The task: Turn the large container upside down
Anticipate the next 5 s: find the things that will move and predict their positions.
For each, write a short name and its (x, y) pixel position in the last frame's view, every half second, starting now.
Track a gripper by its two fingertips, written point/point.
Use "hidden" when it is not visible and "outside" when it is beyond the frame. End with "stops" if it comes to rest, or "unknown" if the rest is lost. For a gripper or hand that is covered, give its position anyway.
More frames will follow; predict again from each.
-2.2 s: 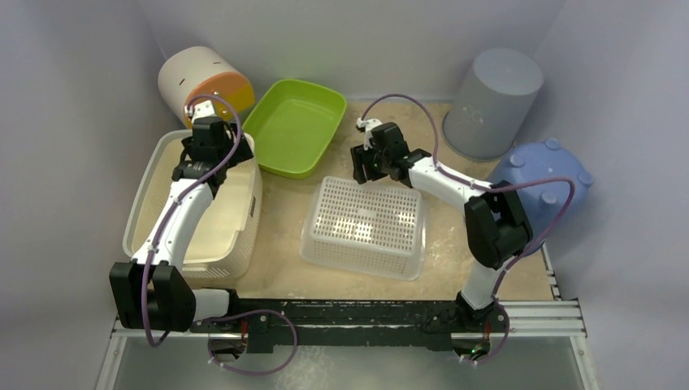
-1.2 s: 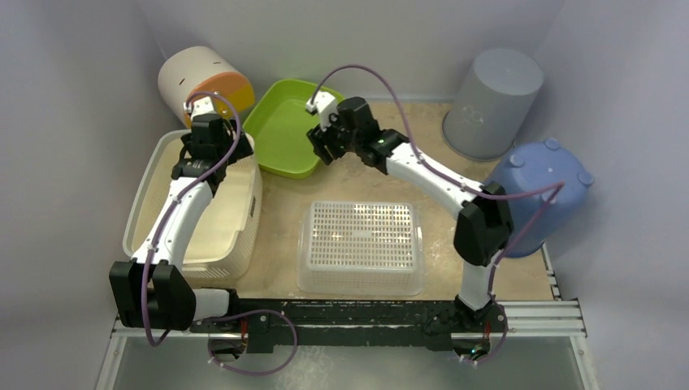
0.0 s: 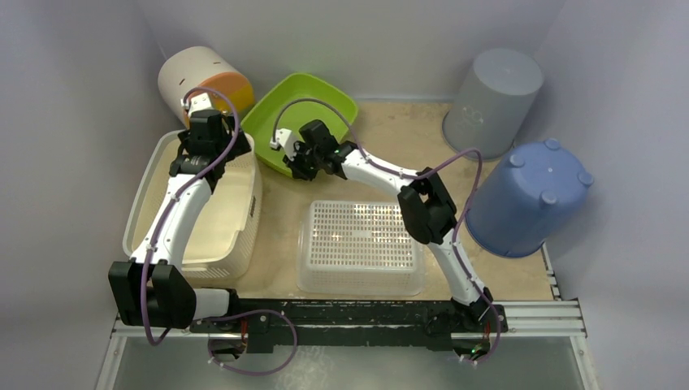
green plastic tub: (299, 125) (297, 109) (281, 93) (304, 107) (329, 117) (351, 126) (351, 134) (351, 134) (351, 134) (351, 134) (363, 135)
robot's left gripper: (211, 153)/(241, 142) (206, 152)/(237, 139) (199, 152)/(231, 138) (199, 152)/(231, 139) (203, 152)/(234, 139) (206, 149)/(237, 136) (207, 149)/(237, 136) (219, 99)/(250, 89) (280, 105)/(306, 100) (275, 117)/(299, 111) (278, 127)/(301, 122)
robot's right gripper: (296, 173)/(296, 172) (306, 152)/(306, 152) (302, 94)/(302, 94) (341, 112)/(341, 112) (372, 132)/(372, 132) (385, 159)/(388, 160) (385, 131)/(390, 133) (366, 120)/(372, 121) (374, 108)/(382, 107) (383, 120)/(392, 119) (389, 125)/(397, 124)

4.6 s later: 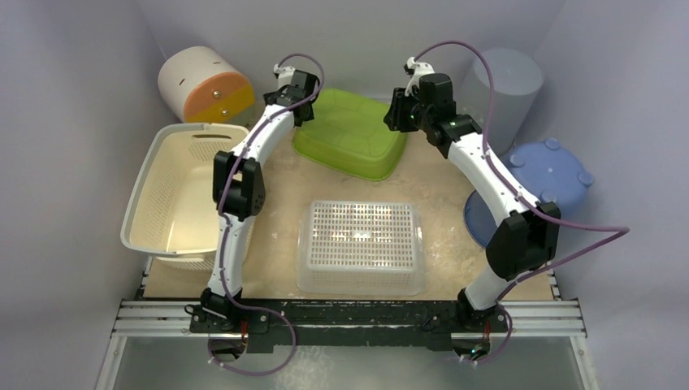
large cream laundry basket: (189, 197) (189, 197) (189, 197) (189, 197) (189, 197) (189, 197) (189, 197) (189, 197) (195, 206) (203, 204) (218, 188)
green plastic tub: (351, 134) (366, 135) (382, 136) (389, 137) stops
robot's left gripper: (275, 122)/(299, 117) (283, 131)/(306, 126) (309, 147)/(331, 144) (309, 130)/(334, 129) (251, 97)/(284, 91) (216, 148)/(245, 142) (219, 172)/(247, 166) (224, 182)/(250, 176) (238, 187)/(249, 184) (247, 185)/(250, 185) (267, 171)/(270, 171)
robot's right gripper: (386, 119)/(395, 118) (389, 125)/(398, 124) (390, 125)/(399, 124) (391, 126)/(401, 124) (366, 137)/(376, 133) (364, 138)/(374, 135) (363, 145)/(373, 141) (363, 146)/(373, 142) (363, 148)/(372, 144) stops

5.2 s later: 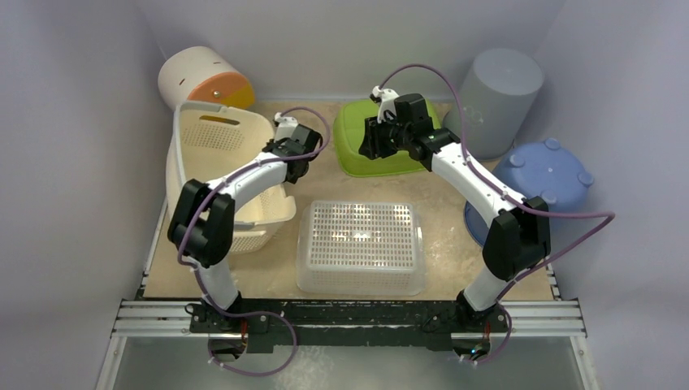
large cream laundry basket: (226, 179) (240, 170) (238, 165) (252, 161) (264, 165) (270, 169) (270, 169) (270, 169) (269, 184) (268, 199) (265, 206)
white perforated tray: (361, 248) (361, 248) (361, 248) (361, 248) (363, 249) (368, 254) (368, 254) (368, 254) (374, 255) (380, 255) (382, 255)
robot's left gripper: (275, 170)/(278, 170) (276, 182)/(287, 183) (271, 188)/(291, 187) (284, 169)/(307, 170) (289, 175)/(309, 176) (282, 162)/(305, 163) (248, 152)/(272, 148) (241, 148)/(266, 143) (242, 144)/(266, 139) (237, 126)/(263, 120) (237, 102)/(263, 95)
robot's right gripper: (360, 151)/(369, 147) (362, 152)/(371, 149) (362, 152)/(371, 149) (362, 152)/(371, 149) (363, 151)/(372, 148) (363, 149)/(372, 145) (336, 152)/(341, 149) (335, 162)/(340, 158) (338, 163)/(351, 156) (345, 170)/(345, 170) (333, 189)/(333, 189)

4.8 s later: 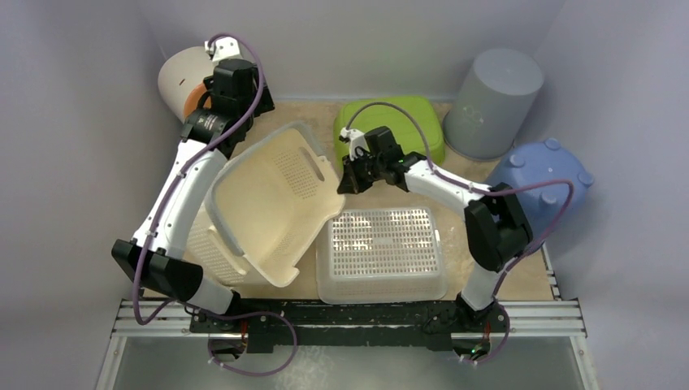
large cream laundry basket: (265, 207) (266, 204) (263, 196) (261, 191) (261, 189) (261, 185) (262, 183) (262, 183) (277, 184) (297, 173) (283, 180)
white perforated tray: (382, 255) (382, 255) (382, 255) (382, 255) (382, 255) (382, 255) (382, 255) (382, 255) (395, 252) (408, 249) (409, 250)
robot's left gripper: (236, 102)/(262, 95) (233, 104)/(259, 97) (229, 108)/(255, 102) (228, 121)/(254, 115) (215, 131)/(241, 124) (209, 143)/(234, 134) (212, 145)/(237, 136) (214, 144)/(239, 135) (211, 128)/(236, 119) (206, 124)/(232, 114) (204, 126)/(230, 116)
robot's right gripper: (342, 191)/(342, 191) (326, 182)/(326, 182) (315, 159)/(322, 156) (318, 133)/(332, 127) (299, 141)/(312, 131) (281, 151)/(295, 139) (297, 141)/(315, 130) (278, 152)/(295, 140) (288, 150)/(297, 144) (333, 131)/(340, 129) (333, 175)/(338, 173)

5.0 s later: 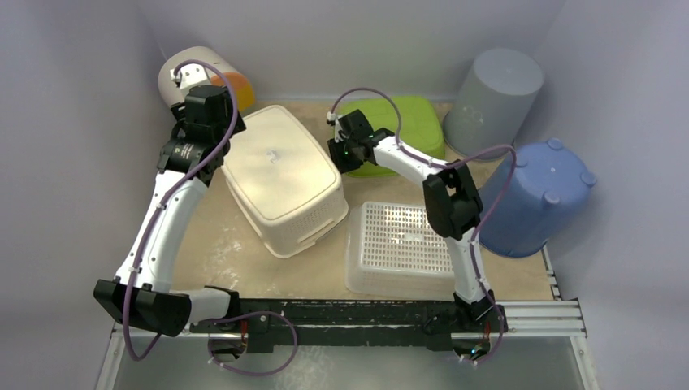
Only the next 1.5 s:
robot's left gripper: (204, 126)/(230, 116) (205, 128)/(234, 117) (215, 127)/(246, 118) (221, 128)/(252, 119)
robot's right gripper: (333, 172)/(338, 170) (331, 176)/(340, 172) (339, 126)/(368, 114) (364, 112)/(394, 102)

